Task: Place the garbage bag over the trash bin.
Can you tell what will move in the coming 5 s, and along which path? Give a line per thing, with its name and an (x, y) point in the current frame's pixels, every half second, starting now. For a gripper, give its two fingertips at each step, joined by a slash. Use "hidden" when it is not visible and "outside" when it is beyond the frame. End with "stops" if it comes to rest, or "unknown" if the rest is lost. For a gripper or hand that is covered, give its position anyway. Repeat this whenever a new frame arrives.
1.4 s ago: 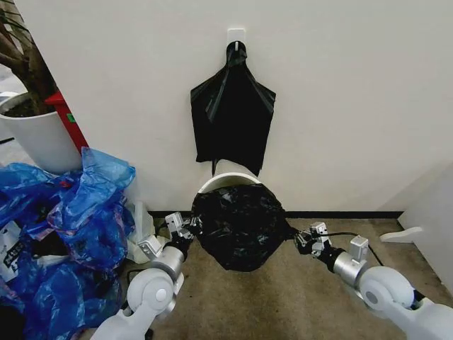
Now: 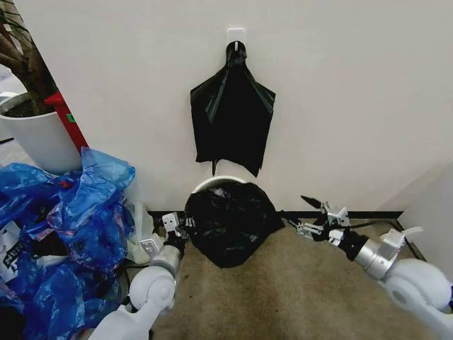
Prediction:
black garbage bag: (231, 223) (235, 230) (240, 237) (243, 243) (247, 245) (257, 254) (264, 263) (272, 268) (270, 262) (259, 242) (254, 240)
white trash bin: (227, 221) (232, 227) (236, 232) (240, 237) (241, 243) (252, 258) (262, 269) (271, 272) (270, 263) (257, 243) (251, 242)
robot's left gripper: (193, 211)/(193, 211) (199, 217)/(199, 217) (201, 218)/(202, 218) (202, 217)/(202, 217) (204, 220)/(204, 221) (216, 224)/(216, 224) (228, 230)/(228, 230) (238, 232)/(239, 232) (229, 222)/(229, 222) (219, 219)/(219, 219) (217, 222)/(218, 222)
robot's right gripper: (299, 197)/(283, 211) (277, 203)/(255, 227) (270, 210)/(258, 224) (269, 215)/(261, 224) (270, 208)/(270, 208) (283, 200)/(283, 200) (293, 196)/(293, 196) (300, 208)/(300, 208) (303, 209)/(300, 213) (314, 197)/(301, 207) (335, 182)/(318, 190)

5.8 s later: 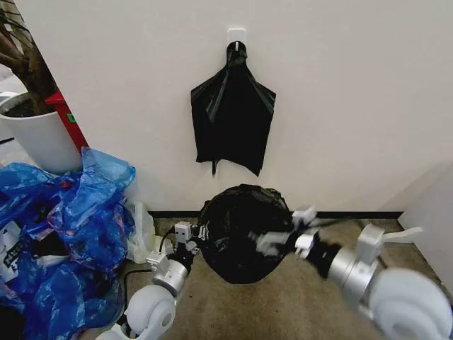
black garbage bag: (245, 234) (248, 232) (250, 232) (243, 231) (245, 230) (246, 229) (245, 226) (240, 226) (233, 229) (230, 232) (236, 240)
white trash bin: (243, 235) (246, 234) (248, 234) (241, 229) (242, 228) (244, 226) (243, 223) (238, 223) (232, 228) (230, 232) (236, 240)
robot's left gripper: (208, 214)/(209, 214) (210, 210)/(211, 210) (212, 208)/(212, 208) (204, 210)/(205, 210) (201, 211)/(201, 211) (204, 217)/(204, 216) (204, 219)/(204, 219) (202, 220)/(203, 219) (192, 223)/(193, 223) (186, 223)/(186, 223) (203, 228)/(203, 228)
robot's right gripper: (269, 206)/(245, 220) (257, 237)/(238, 250) (252, 243)/(243, 249) (229, 268)/(229, 269) (238, 292)/(238, 292) (258, 284)/(258, 284) (270, 282)/(270, 282) (270, 282)/(270, 282) (267, 275)/(261, 290) (284, 220)/(260, 242) (270, 209)/(247, 217)

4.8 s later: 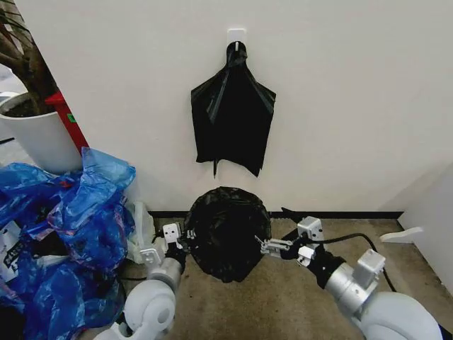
black garbage bag: (228, 234) (246, 246) (253, 244) (259, 245) (266, 248) (272, 253) (263, 245) (264, 244) (271, 249) (279, 259) (270, 254)
white trash bin: (228, 234) (246, 246) (253, 244) (259, 245) (265, 248) (271, 253) (262, 245) (263, 244) (270, 249) (277, 259) (269, 254)
robot's left gripper: (193, 223)/(193, 223) (214, 227)/(215, 227) (216, 224)/(217, 224) (220, 223)/(221, 223) (225, 223)/(225, 223) (231, 224)/(232, 224) (224, 221)/(224, 221) (225, 219)/(225, 219) (231, 219)/(231, 219) (237, 226)/(237, 226) (230, 224)/(230, 224)
robot's right gripper: (278, 208)/(252, 223) (241, 231)/(228, 232) (241, 233)/(241, 233) (247, 228)/(247, 228) (256, 228)/(256, 228) (262, 227)/(261, 227) (256, 225)/(256, 225) (251, 236)/(251, 236) (251, 237)/(251, 237) (258, 234)/(258, 234) (258, 237)/(258, 237)

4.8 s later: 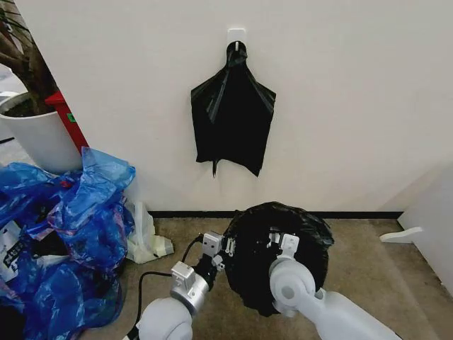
black garbage bag: (277, 256) (259, 249) (248, 242) (247, 250) (245, 251) (243, 247) (245, 249) (250, 254) (249, 251) (240, 240) (230, 229)
white trash bin: (276, 256) (258, 249) (247, 243) (246, 250) (244, 251) (242, 247) (245, 249) (250, 254) (250, 251) (242, 241) (234, 231)
robot's left gripper: (238, 226)/(238, 226) (223, 225)/(224, 225) (213, 224)/(214, 224) (214, 230)/(214, 230) (209, 226)/(209, 226) (210, 224)/(211, 224) (213, 225)/(213, 225) (217, 227)/(217, 227) (218, 225)/(218, 225) (202, 225)/(202, 224) (193, 222)/(193, 222)
robot's right gripper: (260, 237)/(260, 237) (252, 236)/(252, 236) (246, 227)/(245, 227) (285, 181)/(277, 177) (302, 203)/(296, 192) (290, 211)/(282, 203) (281, 211)/(277, 206) (281, 211)/(281, 211) (286, 212)/(285, 211) (295, 208)/(290, 202) (295, 251)/(293, 258)

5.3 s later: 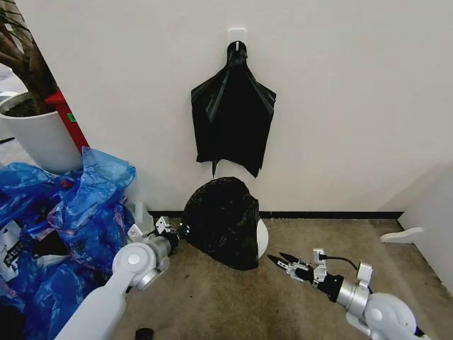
black garbage bag: (224, 223) (226, 222) (228, 222) (228, 222) (230, 224) (230, 226) (223, 227) (221, 224) (251, 237) (260, 241) (266, 244)
white trash bin: (229, 225) (234, 223) (235, 223) (235, 223) (236, 225) (235, 227) (225, 227) (221, 225) (251, 237) (260, 241) (266, 244)
robot's left gripper: (192, 225)/(193, 225) (195, 226)/(195, 226) (197, 225)/(197, 225) (196, 224)/(197, 224) (197, 224)/(198, 224) (197, 225)/(197, 225) (192, 221)/(192, 221) (187, 215)/(188, 215) (218, 212)/(219, 212) (227, 210)/(227, 211) (230, 212)/(231, 212)
robot's right gripper: (280, 253)/(272, 256) (272, 258)/(263, 256) (260, 256)/(253, 254) (256, 257)/(253, 256) (266, 264)/(266, 264) (264, 271)/(261, 271) (283, 262)/(272, 270) (294, 222)/(271, 227) (265, 233)/(249, 232) (259, 250)/(258, 250) (259, 244)/(259, 244)

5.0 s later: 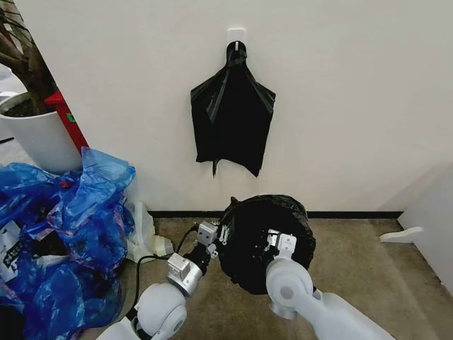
black garbage bag: (266, 244) (268, 247) (269, 247) (267, 242) (270, 245) (271, 244) (263, 245) (252, 248) (241, 251) (241, 265) (242, 275)
white trash bin: (266, 244) (268, 247) (269, 247) (267, 242) (270, 245) (271, 244) (263, 245) (252, 248) (241, 252) (241, 266) (242, 276)
robot's left gripper: (230, 212)/(231, 212) (229, 214)/(230, 214) (232, 216)/(233, 216) (229, 211)/(230, 211) (232, 211)/(232, 211) (236, 213)/(236, 213) (224, 207)/(224, 207) (209, 207)/(209, 207) (203, 236)/(203, 236) (210, 249)/(210, 249) (205, 256)/(216, 253)
robot's right gripper: (259, 244)/(259, 244) (256, 236)/(256, 236) (253, 218)/(253, 218) (250, 216)/(250, 216) (255, 216)/(255, 216) (257, 214)/(257, 214) (247, 224)/(247, 224) (242, 225)/(242, 225) (266, 190)/(265, 190) (320, 205)/(310, 208) (331, 220)/(305, 226)

